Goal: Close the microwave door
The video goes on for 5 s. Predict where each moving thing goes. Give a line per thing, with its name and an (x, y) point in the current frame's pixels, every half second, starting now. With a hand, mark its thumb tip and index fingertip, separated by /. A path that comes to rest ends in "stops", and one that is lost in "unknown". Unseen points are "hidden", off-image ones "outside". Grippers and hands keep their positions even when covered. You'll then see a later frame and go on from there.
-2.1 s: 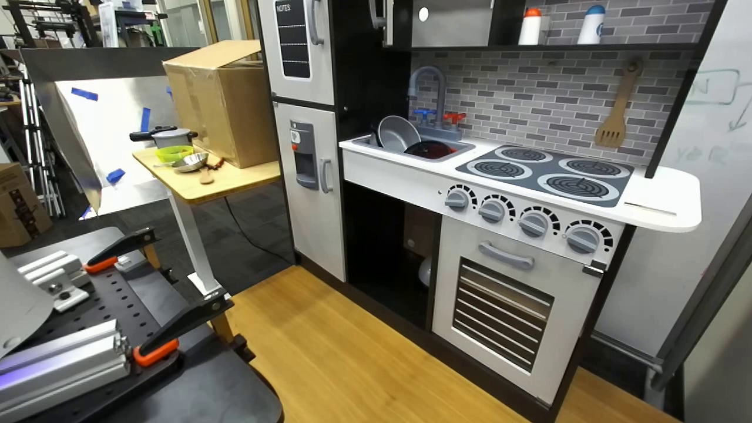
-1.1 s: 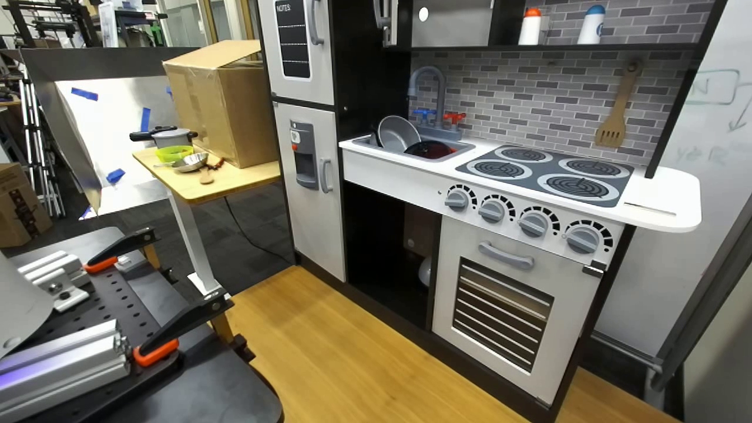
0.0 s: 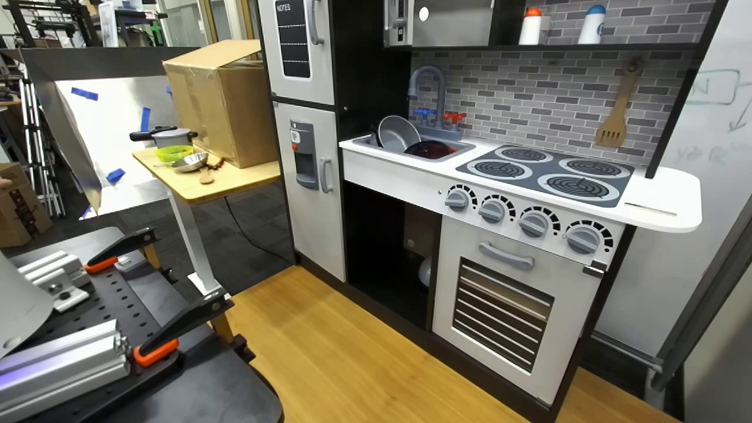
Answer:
gray toy microwave door: (397, 19) (400, 19) (401, 19) (405, 19) stops
white VR controller: hidden (12, 186) (12, 185) (23, 171) (25, 152) (14, 138) (14, 135) (16, 139) (12, 140) hidden hidden
human hand: (0, 175)/(11, 182) (3, 179)/(33, 185) (5, 180)/(43, 186) (15, 169)/(60, 173) (18, 153)/(65, 156) (7, 140)/(49, 142) (7, 136)/(52, 140) (10, 140)/(55, 143) (5, 141)/(47, 145) outside outside

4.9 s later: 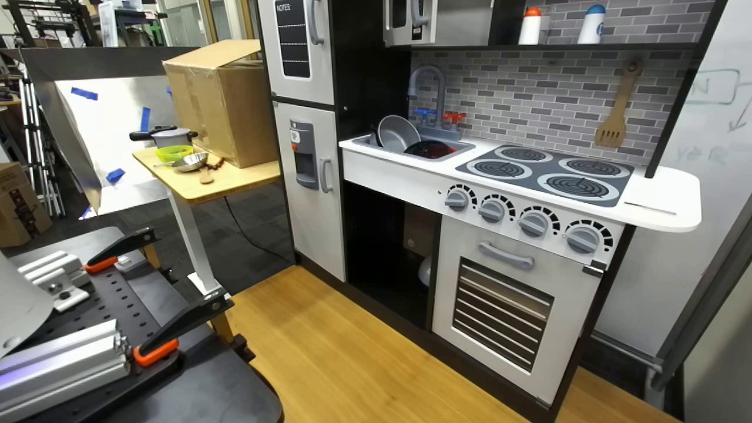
gray toy microwave door: (409, 19) (418, 19) (431, 19) (434, 19) stops
human hand: outside (0, 150)/(15, 156) (0, 147)/(23, 152) (1, 145)/(28, 150) (2, 145)/(35, 150) outside outside outside outside outside outside

